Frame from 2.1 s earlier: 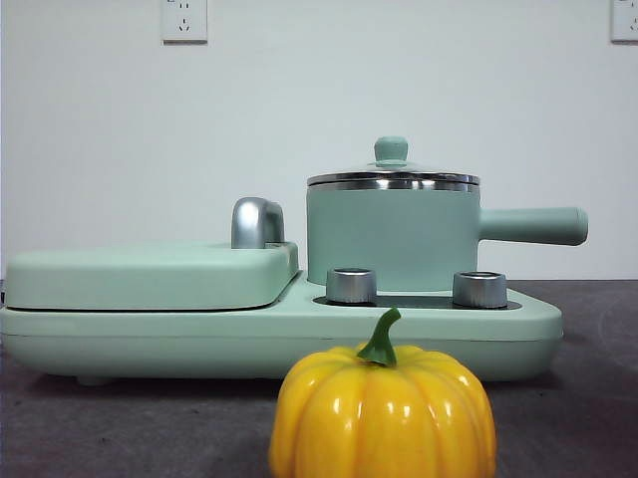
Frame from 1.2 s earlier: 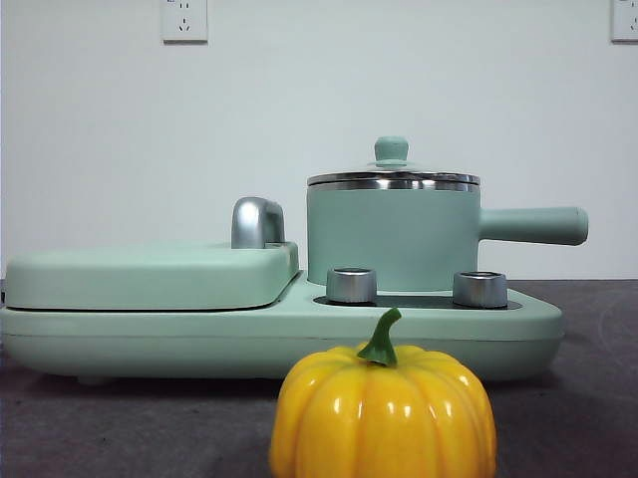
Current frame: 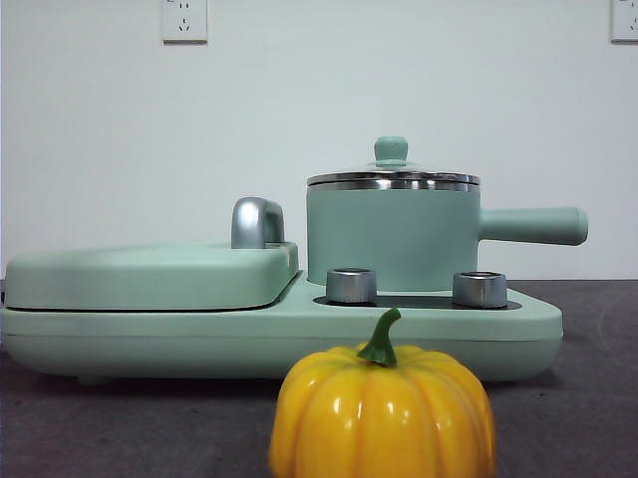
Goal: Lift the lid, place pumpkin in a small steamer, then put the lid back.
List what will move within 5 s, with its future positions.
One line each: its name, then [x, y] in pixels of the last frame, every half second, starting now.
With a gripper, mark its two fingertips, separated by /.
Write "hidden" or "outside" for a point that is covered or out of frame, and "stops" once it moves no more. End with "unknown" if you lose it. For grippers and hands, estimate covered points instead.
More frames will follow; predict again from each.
glass lid with green knob: [393, 168] [393, 168] [393, 168] [393, 168] [393, 168] [393, 168] [393, 168] [393, 168] [387, 134] [352, 73] [262, 35]
left gripper: outside outside outside [311, 82]/[371, 35] [367, 131]/[428, 104] [371, 149]/[432, 130] [375, 163]/[429, 150] [386, 163]/[422, 156] [385, 125]/[411, 115] [351, 55]/[378, 44] [286, 20]/[314, 11]

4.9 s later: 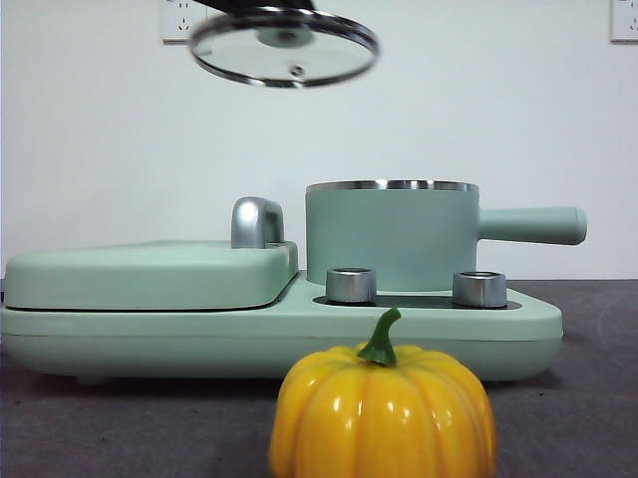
glass lid with green knob: [284, 44] [207, 12] [184, 3] [175, 0] [169, 0] [163, 0] [161, 0] [146, 0] [137, 0] stops
yellow toy pumpkin: [383, 416] [383, 416] [383, 416] [383, 416] [383, 416] [384, 418] [404, 405] [367, 156] [390, 76] [392, 142] [387, 213]
right gripper: outside [553, 96]/[635, 151] [379, 189]/[500, 231] [301, 315]/[441, 320] [285, 433]/[439, 394] [286, 476]/[439, 423] [301, 454]/[453, 395] [287, 168]/[429, 157] [336, 81]/[433, 89] [347, 150]/[426, 147] [347, 224]/[419, 223]

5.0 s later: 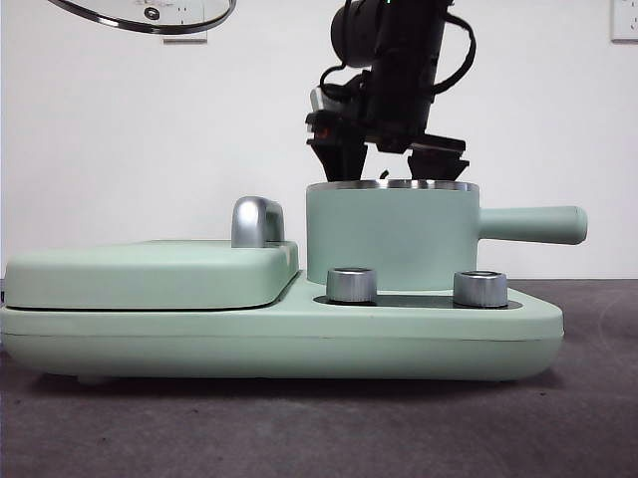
glass lid with green knob: [137, 0] [137, 0] [137, 0] [142, 17] [190, 53] [320, 106] [379, 148] [390, 161] [396, 166] stops
yellow toy pumpkin: [387, 212] [388, 237] hidden hidden hidden hidden hidden hidden hidden hidden hidden
left gripper: outside outside outside outside [196, 29]/[225, 20] [319, 88]/[349, 81] [377, 135]/[404, 126] [388, 153]/[414, 144] [394, 161]/[420, 153] stops
right gripper: [347, 223]/[419, 222] [347, 245]/[421, 243] [340, 225]/[422, 230] [343, 62]/[424, 85] outside outside outside outside outside outside outside

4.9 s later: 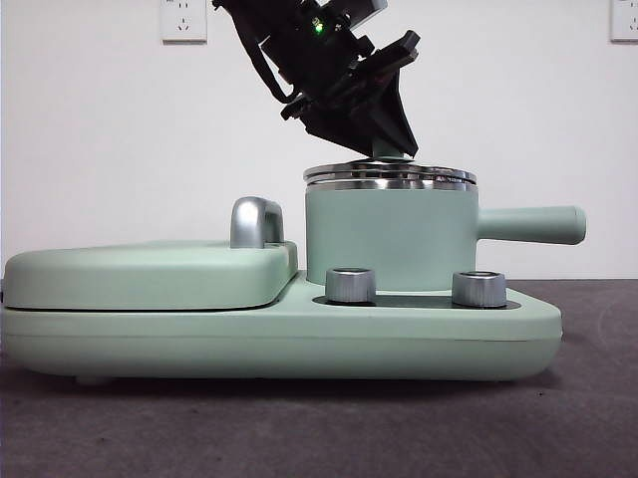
left gripper: [389, 161]/[416, 153] [396, 162]/[423, 155] [382, 160]/[426, 151] [313, 86]/[386, 40] [146, 56]/[189, 10] outside outside outside outside outside outside

